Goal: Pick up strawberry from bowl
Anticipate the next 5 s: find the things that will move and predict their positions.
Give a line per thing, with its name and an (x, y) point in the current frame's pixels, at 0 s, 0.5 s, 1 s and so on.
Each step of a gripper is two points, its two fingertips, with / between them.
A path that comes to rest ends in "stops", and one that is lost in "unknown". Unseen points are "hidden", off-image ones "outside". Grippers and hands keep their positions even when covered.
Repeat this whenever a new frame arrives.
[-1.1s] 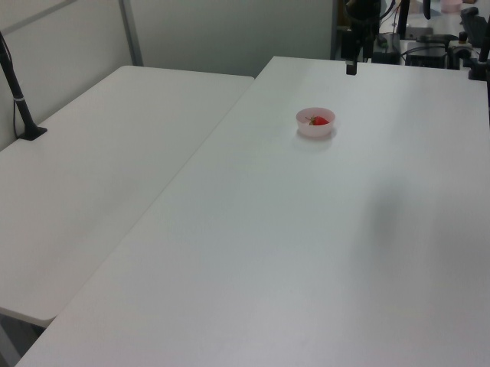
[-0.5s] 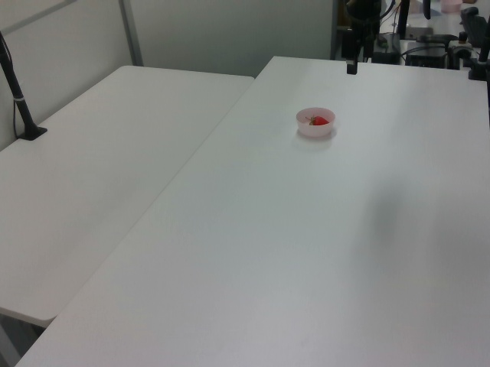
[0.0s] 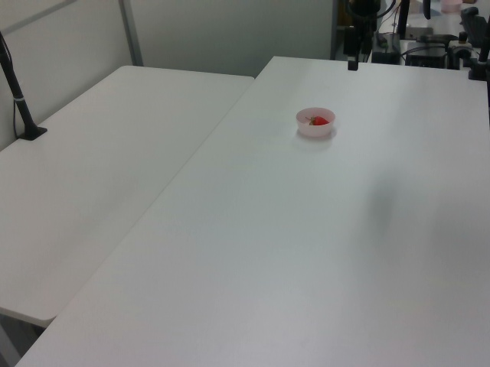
red strawberry: (318, 122) (318, 122) (318, 122) (318, 122) (319, 121) (319, 121) (319, 121) (320, 109) (333, 94) (363, 93) (365, 98)
gripper: (366, 55)/(354, 70) (353, 64)/(344, 79) (334, 82)/(322, 96) (322, 101)/(310, 114) (325, 108)/(313, 118) (323, 118)/(312, 129) (320, 121)/(314, 128) (318, 106)/(312, 113) (332, 90)/(326, 97) (362, 90)/(357, 97) (365, 93)/(359, 101)

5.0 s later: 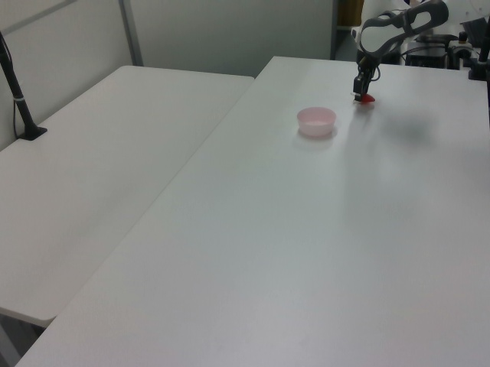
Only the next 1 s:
gripper: (364, 93)/(359, 101) (358, 78)/(350, 91) (344, 64)/(335, 78)

